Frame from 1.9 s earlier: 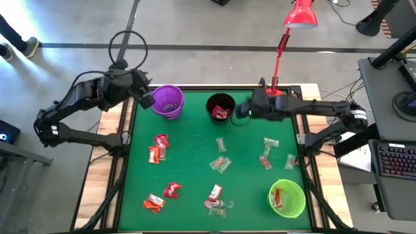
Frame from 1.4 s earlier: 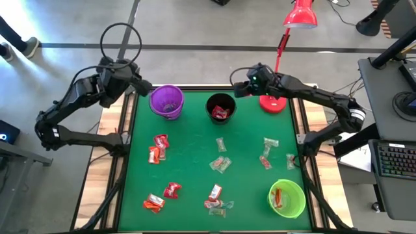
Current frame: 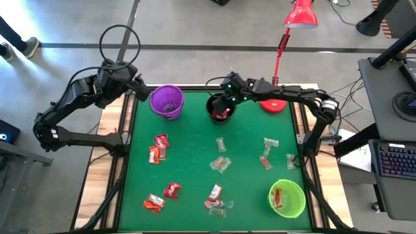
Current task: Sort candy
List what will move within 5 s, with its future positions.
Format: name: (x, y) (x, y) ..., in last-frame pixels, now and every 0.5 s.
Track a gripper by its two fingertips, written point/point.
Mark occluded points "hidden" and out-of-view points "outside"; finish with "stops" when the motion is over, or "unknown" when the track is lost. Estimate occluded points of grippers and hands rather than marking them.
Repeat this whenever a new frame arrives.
robot's left gripper: (137, 70)/(141, 74) (137, 71)/(141, 74) (141, 80)/(145, 84) (151, 108)/(153, 112) (150, 129)/(153, 132) (155, 145)/(159, 147) (161, 150)/(166, 151) (160, 151)/(166, 152) (162, 153)/(166, 154) (166, 154)/(166, 154) (167, 134)/(167, 134)
robot's right gripper: (217, 105)/(218, 104) (214, 100)/(218, 98) (213, 108)/(217, 105) (213, 122)/(216, 119) stops

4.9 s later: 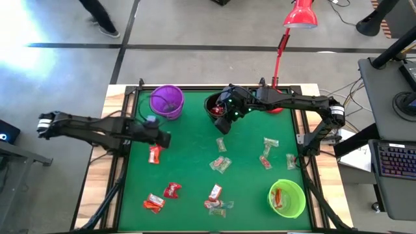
clear wrapped candy: hidden hidden (158, 101) (167, 106) stops
robot's left gripper: (168, 139)/(168, 139) (162, 118)/(162, 118) (161, 104)/(161, 104) (159, 101)/(162, 101) (166, 101)/(169, 102) (159, 105)/(162, 107) (158, 109)/(160, 113) (154, 110)/(156, 114) stops
robot's right gripper: (215, 123)/(218, 119) (215, 123)/(218, 119) (215, 123)/(217, 119) (215, 121)/(218, 117) (218, 127)/(221, 124) (226, 138)/(230, 135) (218, 147)/(223, 145) (215, 150)/(220, 148) (219, 148)/(224, 145) (221, 148)/(224, 146) (220, 148)/(220, 148)

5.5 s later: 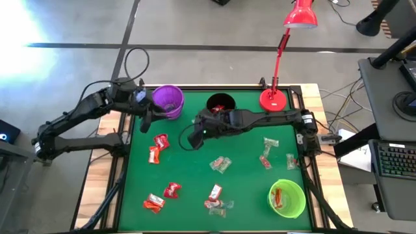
clear wrapped candy: (194, 122) (191, 105) (189, 104) (189, 104) (187, 103) (178, 102) (169, 101) (166, 103) (168, 108) stops
robot's left gripper: (167, 113)/(168, 117) (179, 105)/(180, 109) (189, 105)/(189, 108) (192, 105)/(192, 106) (191, 106)/(191, 106) (186, 102)/(186, 102) (167, 101)/(167, 101) (165, 100)/(165, 101) (162, 97)/(165, 101) (157, 103)/(159, 107) (149, 113)/(150, 117)
robot's right gripper: (198, 129)/(198, 129) (193, 111)/(193, 111) (190, 110)/(190, 110) (190, 111)/(190, 110) (190, 110)/(190, 110) (193, 112)/(197, 107) (210, 116)/(214, 111) (222, 120)/(226, 116) (230, 125)/(234, 121) (231, 136)/(235, 131) (222, 139)/(226, 135)

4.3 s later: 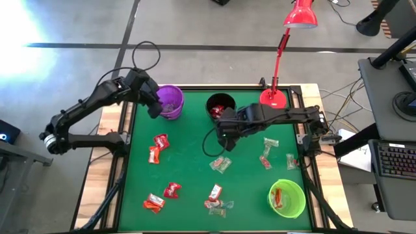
robot's left gripper: (160, 100)/(163, 103) (152, 112)/(154, 116) (146, 113)/(148, 117) (145, 114)/(146, 118) (143, 114)/(144, 118) (143, 114)/(145, 118) (144, 125)/(145, 129) (153, 127)/(153, 130) (158, 144)/(158, 147) (155, 164)/(157, 168) (164, 173)/(167, 177)
robot's right gripper: (232, 132)/(236, 127) (226, 139)/(230, 134) (215, 139)/(219, 135) (191, 140)/(194, 136) (179, 160)/(180, 151) (179, 171)/(178, 164) (179, 171)/(178, 163) (184, 159)/(185, 151) (204, 139)/(207, 131) (213, 131)/(216, 123) (218, 132)/(221, 124)

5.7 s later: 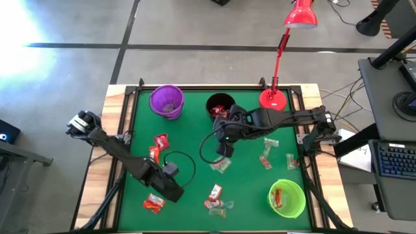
red wrapped candy: hidden hidden (172, 185) (175, 167) (181, 138) (187, 109) (197, 101) (208, 98) (218, 103) (223, 106) (223, 107)
robot's left gripper: (172, 187)/(176, 191) (171, 189)/(174, 192) (172, 190)/(172, 190) (174, 166)/(174, 166) (181, 128)/(181, 128) (187, 104)/(187, 104) (203, 97)/(203, 97) (210, 96)/(210, 96) (215, 98)/(215, 99) (207, 101)/(207, 104) (194, 100)/(194, 103)
robot's right gripper: (219, 136)/(222, 128) (219, 140)/(222, 132) (225, 140)/(227, 131) (227, 132)/(229, 123) (231, 112)/(234, 104) (236, 91)/(242, 85) (241, 80)/(247, 75) (246, 81)/(252, 75) (246, 80)/(252, 76) (253, 87)/(260, 83) (254, 114)/(261, 110)

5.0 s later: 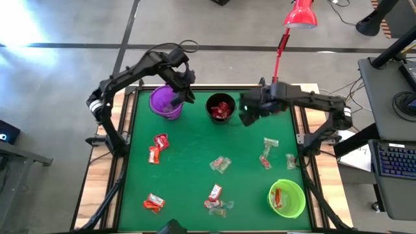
clear wrapped candy: (266, 150) (266, 150) (266, 150) hidden hidden hidden hidden hidden hidden hidden (210, 101)
robot's left gripper: (194, 100)/(194, 103) (184, 98)/(183, 101) (176, 96)/(176, 99) (170, 99)/(170, 102) (169, 108)/(169, 112) (169, 110)/(169, 113) (169, 109)/(169, 113) (169, 110)/(169, 113) (174, 109)/(174, 112) (184, 105)/(184, 108) (189, 102)/(189, 105)
robot's right gripper: (254, 114)/(261, 110) (270, 138)/(277, 135) (266, 146)/(274, 144) (263, 149)/(271, 147) (263, 150)/(271, 150) (265, 153)/(272, 152) (266, 153)/(269, 153) (263, 154)/(263, 154) (240, 133)/(240, 133) (219, 113)/(219, 113) (210, 105)/(210, 104)

